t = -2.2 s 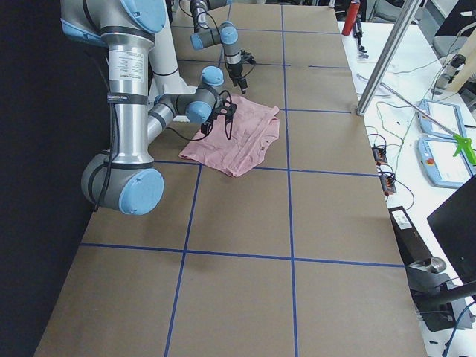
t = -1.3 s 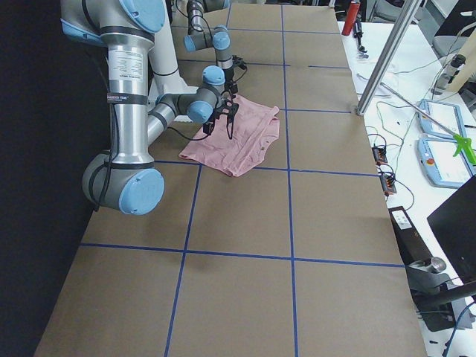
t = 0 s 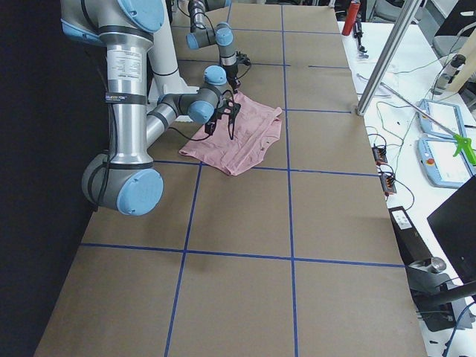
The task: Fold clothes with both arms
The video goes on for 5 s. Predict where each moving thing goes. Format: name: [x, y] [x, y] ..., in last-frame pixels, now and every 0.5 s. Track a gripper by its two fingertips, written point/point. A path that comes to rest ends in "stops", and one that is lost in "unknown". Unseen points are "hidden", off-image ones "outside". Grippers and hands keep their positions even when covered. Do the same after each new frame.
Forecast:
pink shirt: [236, 134] [245, 126] [254, 118] [267, 115] [272, 114] stops
robot's left gripper: [236, 93]/[236, 94] [254, 85]/[254, 85] [278, 84]/[278, 84] [302, 86]/[302, 86] [310, 87]/[310, 87] [313, 87]/[313, 88] [303, 83]/[307, 90] [271, 82]/[278, 88] [236, 83]/[245, 89] [228, 87]/[236, 95] [227, 88]/[235, 95]
robot's right gripper: [219, 120]/[211, 134] [223, 118]/[215, 132] [228, 109]/[221, 124] [231, 108]/[223, 123] [234, 107]/[227, 123] [239, 106]/[232, 121] [244, 107]/[236, 122] [247, 111]/[240, 125] stops

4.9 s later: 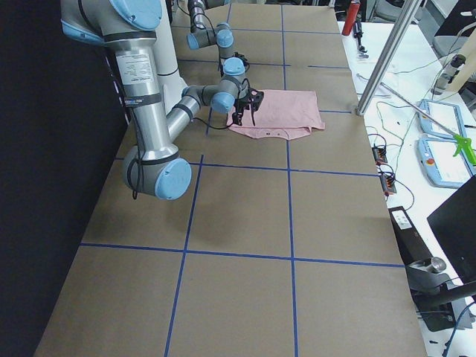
robot's right gripper: [247, 110]/[240, 125] [247, 109]/[240, 124] [247, 109]/[240, 124] [247, 110]/[240, 124] [243, 113]/[234, 127] [234, 121]/[225, 133] stops

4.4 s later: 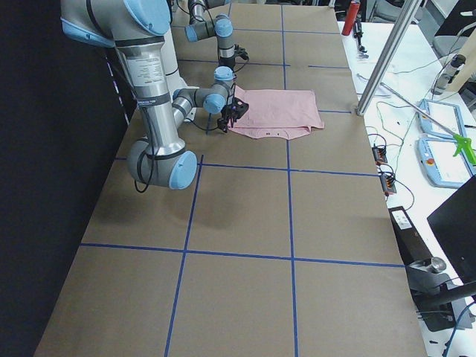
pink shirt: [274, 114] [274, 114] [274, 114] [274, 114] [274, 114] [274, 114] [269, 112] [258, 108] [258, 107] [262, 108] [265, 108]
robot's left gripper: [230, 88]/[231, 88] [230, 88]/[231, 88] [230, 88]/[231, 88] [230, 88]/[231, 88] [230, 88]/[231, 88] [230, 88]/[230, 88] [225, 85]/[225, 85] [208, 77]/[208, 77] [210, 75]/[211, 76] [233, 69]/[234, 69] [247, 75]/[247, 75]
robot's right gripper: [234, 122]/[226, 132] [235, 122]/[227, 131] [236, 122]/[227, 131] [235, 124]/[228, 132] [232, 128]/[231, 129] [232, 126]/[231, 127] [231, 120]/[231, 121] [220, 112]/[219, 113] [218, 109]/[218, 110] [239, 104]/[239, 105] [258, 105]/[258, 106]

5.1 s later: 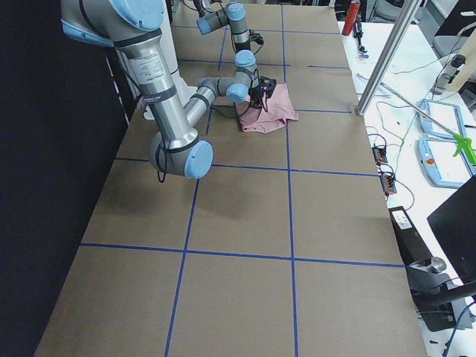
robot's left gripper: [248, 76]/[248, 76] [263, 72]/[263, 73] [287, 72]/[291, 75] [291, 63]/[298, 68] [293, 34]/[298, 40] [291, 2]/[291, 10] outside outside outside outside outside
robot's right gripper: [261, 106]/[260, 107] [275, 107]/[274, 108] [307, 100]/[304, 106] [320, 97]/[313, 111] [327, 114]/[323, 131] [309, 172]/[312, 193] [275, 221]/[276, 247] [265, 223]/[266, 250] [261, 223]/[261, 251] [258, 225]/[257, 252] [256, 227]/[254, 254]

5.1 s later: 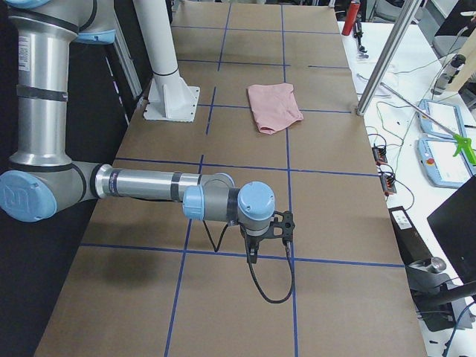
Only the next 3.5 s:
robot's right gripper: [254, 228]/[252, 255] [255, 225]/[253, 253] [260, 217]/[257, 244] [260, 216]/[257, 242] [259, 217]/[257, 244] [256, 221]/[256, 247] stops

